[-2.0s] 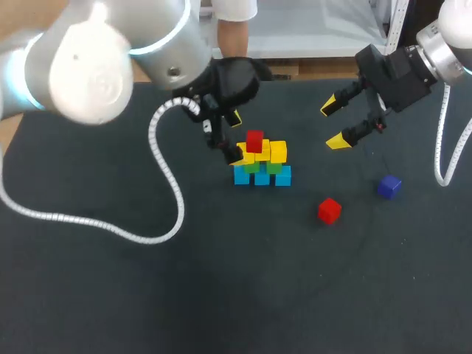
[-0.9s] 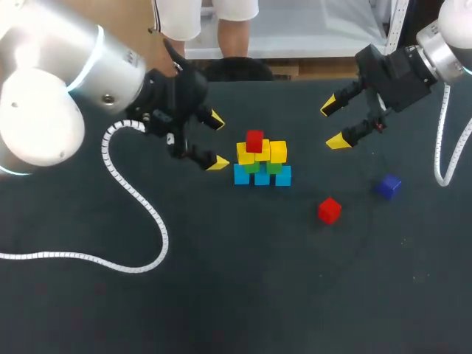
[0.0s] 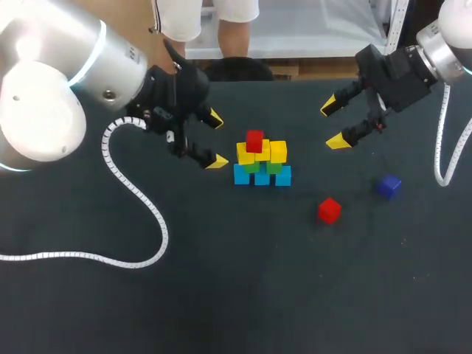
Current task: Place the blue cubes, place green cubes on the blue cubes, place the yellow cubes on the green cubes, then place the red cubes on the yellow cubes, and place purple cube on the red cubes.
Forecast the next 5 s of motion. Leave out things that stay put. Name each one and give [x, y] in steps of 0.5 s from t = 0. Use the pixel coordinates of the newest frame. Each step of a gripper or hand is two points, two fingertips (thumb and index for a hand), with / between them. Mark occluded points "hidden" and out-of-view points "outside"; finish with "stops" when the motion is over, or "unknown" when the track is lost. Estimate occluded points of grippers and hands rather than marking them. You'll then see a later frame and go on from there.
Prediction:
hand on the left: outside outside outside outside outside outside outside outside [355, 71]/[362, 77] [262, 70]/[263, 79] [191, 53]/[188, 63]
hand on the right: outside outside outside outside outside outside outside outside [357, 4]/[373, 22] [346, 7]/[358, 27] [347, 20]/[347, 41]
robot's left gripper: [218, 126]/[222, 162] [202, 114]/[206, 151] [210, 115]/[213, 151] stops
robot's right gripper: [329, 144]/[324, 114] [329, 144]/[324, 114] [329, 144]/[324, 114] [336, 163]/[319, 130] [355, 195]/[330, 165] [370, 221]/[341, 187] [354, 220]/[324, 187] [349, 224]/[320, 194] [347, 224]/[319, 194] [341, 218]/[323, 198] [337, 217]/[323, 201]

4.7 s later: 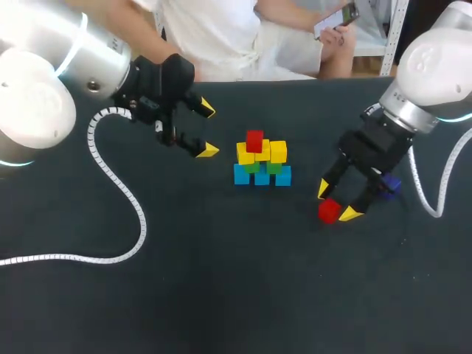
red cube: [330, 211] [330, 213] [325, 201] [317, 183] [307, 165] [299, 153] [292, 150] [285, 146] [278, 144] stops
hand on the left: [199, 70]/[196, 80] [185, 42]/[182, 52] [175, 39]/[171, 50] [223, 42]/[225, 53] [311, 39]/[319, 47] [363, 37]/[376, 44] outside outside outside outside outside
hand on the right: [339, 9]/[348, 29] [352, 27]/[346, 49] [329, 31]/[319, 50] [323, 29]/[322, 40] [346, 30]/[358, 30] [360, 31]/[379, 24] outside outside outside outside outside
robot's right gripper: [340, 219]/[322, 199] [334, 214]/[325, 204] [332, 207]/[325, 197] [325, 174]/[320, 164] [310, 160]/[306, 149] [305, 155]/[301, 144] [300, 154]/[296, 142] [287, 148]/[283, 136] [282, 145]/[278, 134] [279, 145]/[275, 134] [277, 143]/[273, 132]

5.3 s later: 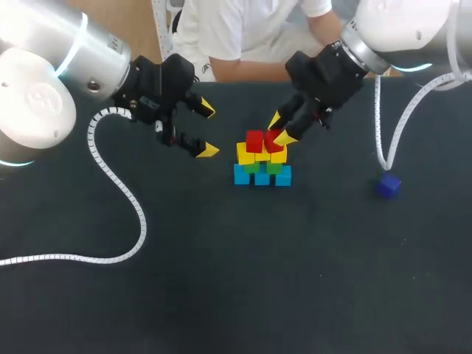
robot's right gripper: [277, 142]/[273, 131] [276, 140]/[272, 130] [275, 140]/[271, 130] [276, 139]/[272, 128] [276, 140]/[272, 130] [274, 141]/[271, 130] [273, 142]/[270, 131] [273, 142]/[270, 132] [272, 142]/[269, 132] [270, 139]/[267, 130] [273, 144]/[268, 117]

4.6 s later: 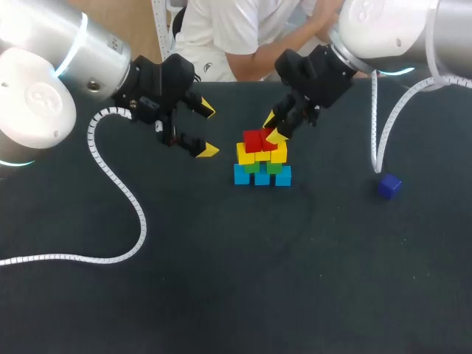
robot's right gripper: [270, 140]/[268, 130] [275, 144]/[269, 115] [286, 141]/[283, 122] [285, 136]/[285, 136] [285, 136]/[285, 135] [280, 137]/[280, 137] [286, 135]/[286, 134] [311, 132]/[311, 129] [333, 148]/[334, 121] [351, 156]/[354, 124] [375, 166]/[380, 135]

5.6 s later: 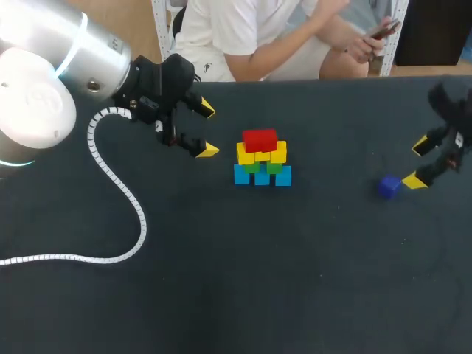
robot's right gripper: [408, 183]/[417, 153] [420, 198]/[432, 169] [407, 211]/[417, 182] [393, 201]/[405, 173] [395, 208]/[407, 181] [393, 208]/[407, 181] [392, 204]/[406, 176] [391, 200]/[401, 179] [387, 199]/[396, 180] [391, 194]/[396, 185] [388, 205]/[401, 181]

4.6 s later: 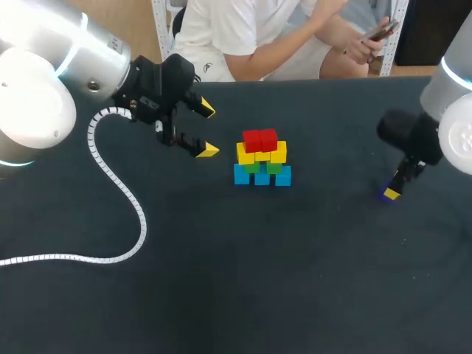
purple cube: [389, 191] [389, 192] [388, 193] [381, 179] [367, 153] [343, 122] [309, 107] [296, 105] [290, 105] [281, 117] [272, 129]
robot's right gripper: [391, 195]/[396, 185] [388, 206]/[402, 180] [394, 201]/[400, 191] [386, 188]/[391, 178] [374, 161]/[375, 149] [354, 127]/[352, 114] [318, 110]/[314, 97] [300, 110]/[295, 100] [300, 109]/[295, 99] [291, 127]/[285, 117] [284, 139]/[278, 129]

